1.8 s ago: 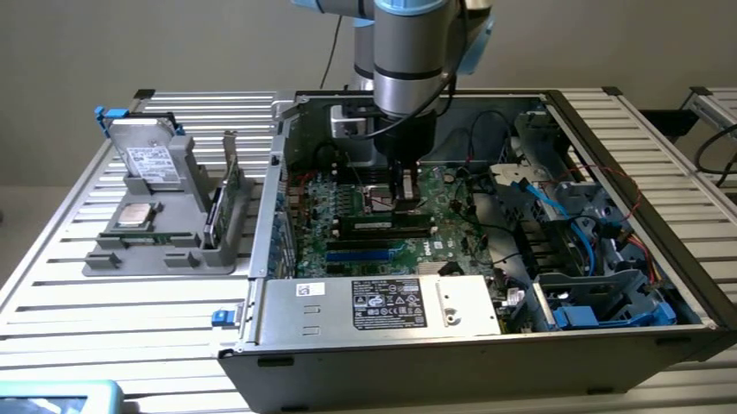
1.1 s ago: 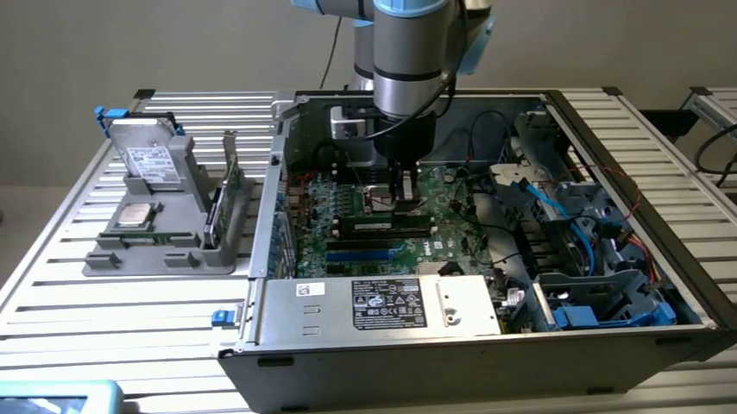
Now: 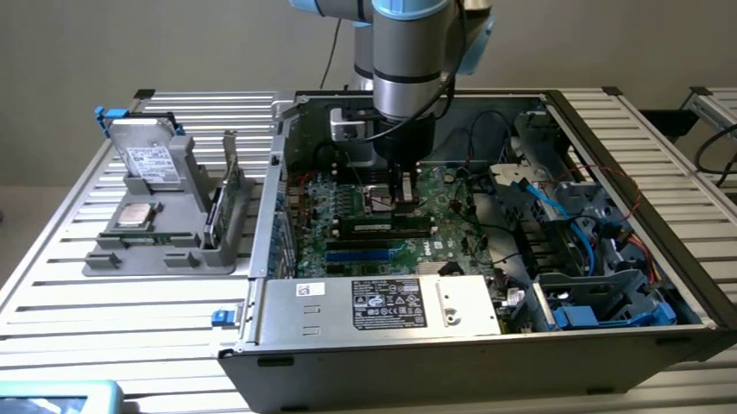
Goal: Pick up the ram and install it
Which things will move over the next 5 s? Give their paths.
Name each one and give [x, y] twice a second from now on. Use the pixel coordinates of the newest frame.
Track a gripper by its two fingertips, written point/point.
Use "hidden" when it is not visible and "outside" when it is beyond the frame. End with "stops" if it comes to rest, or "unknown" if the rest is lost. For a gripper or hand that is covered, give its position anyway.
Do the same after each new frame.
gripper: [398, 222]/[398, 223] [397, 218]/[399, 225] [402, 213]/[404, 221] [408, 209]/[410, 217] [407, 209]/[409, 217] [407, 209]/[409, 217] [408, 212]/[408, 214] [409, 213]/[409, 213] stops

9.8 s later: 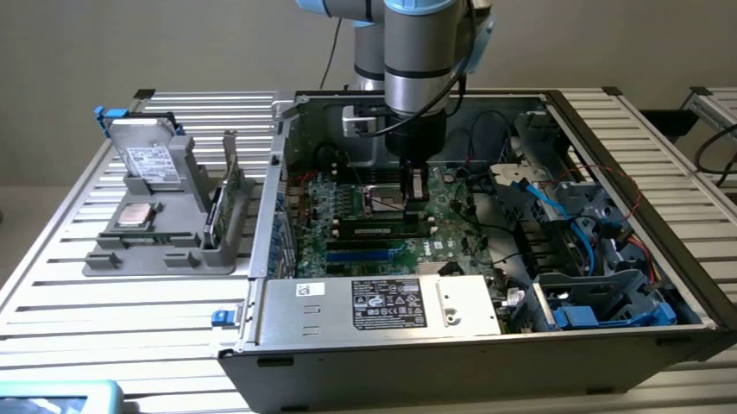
gripper: [410, 222]/[410, 222] [410, 223]/[410, 223] [409, 221]/[409, 221] [397, 218]/[397, 219] [383, 219]/[383, 219] [379, 219]/[379, 219] [377, 220]/[377, 220] stops

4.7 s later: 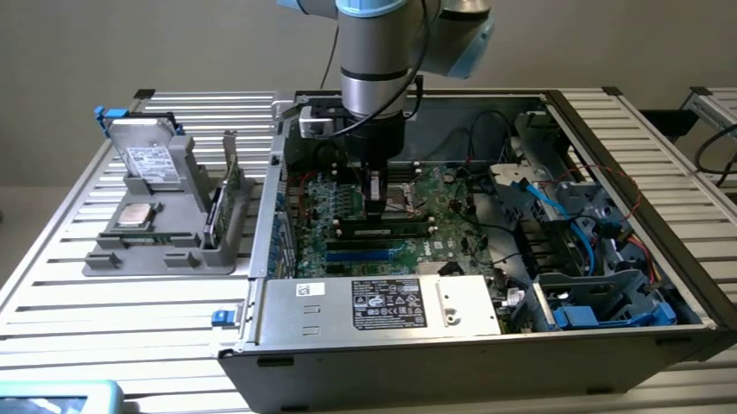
gripper: [373, 223]/[373, 223] [374, 220]/[374, 220] [380, 216]/[380, 217] [387, 216]/[387, 217] [389, 217]/[389, 217] [390, 217]/[390, 217] [388, 217]/[388, 217] stops

